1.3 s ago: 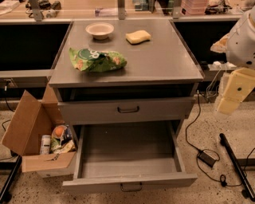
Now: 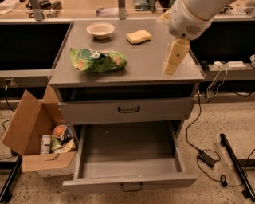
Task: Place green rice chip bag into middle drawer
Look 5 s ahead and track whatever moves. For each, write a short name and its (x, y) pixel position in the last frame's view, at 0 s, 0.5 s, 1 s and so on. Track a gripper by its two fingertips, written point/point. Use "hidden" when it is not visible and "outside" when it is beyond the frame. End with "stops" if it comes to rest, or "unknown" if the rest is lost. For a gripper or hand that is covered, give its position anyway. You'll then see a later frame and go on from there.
green rice chip bag: (98, 61) (98, 61) (98, 61) (98, 61) (97, 60) (97, 60) (97, 60) (92, 58) (90, 58) (96, 55) (108, 53)
robot gripper: (158, 19)/(167, 73) (144, 22)/(152, 72) (136, 24)/(145, 71) (127, 25)/(136, 68) (119, 28)/(127, 67) (111, 33)/(118, 68) (102, 37)/(110, 69) (100, 47)/(105, 62) (99, 51)/(103, 60) (105, 46)/(108, 55) (119, 43)/(122, 54)

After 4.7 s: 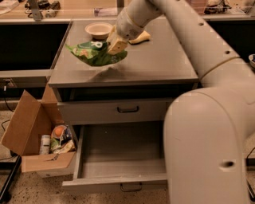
green rice chip bag: (98, 53) (108, 54) (105, 60) (102, 76) (101, 102) (102, 126) (112, 140) (124, 149) (132, 154) (138, 157) (141, 161)
robot gripper: (107, 44)/(110, 53) (118, 43)/(121, 54) (116, 48)/(119, 59) (114, 62)/(118, 72) (111, 87)/(116, 96) (111, 110)/(116, 119) (120, 127)/(125, 134) (132, 138)/(136, 146) (140, 145)/(143, 152) (145, 149)/(148, 156) (149, 147)/(152, 163)

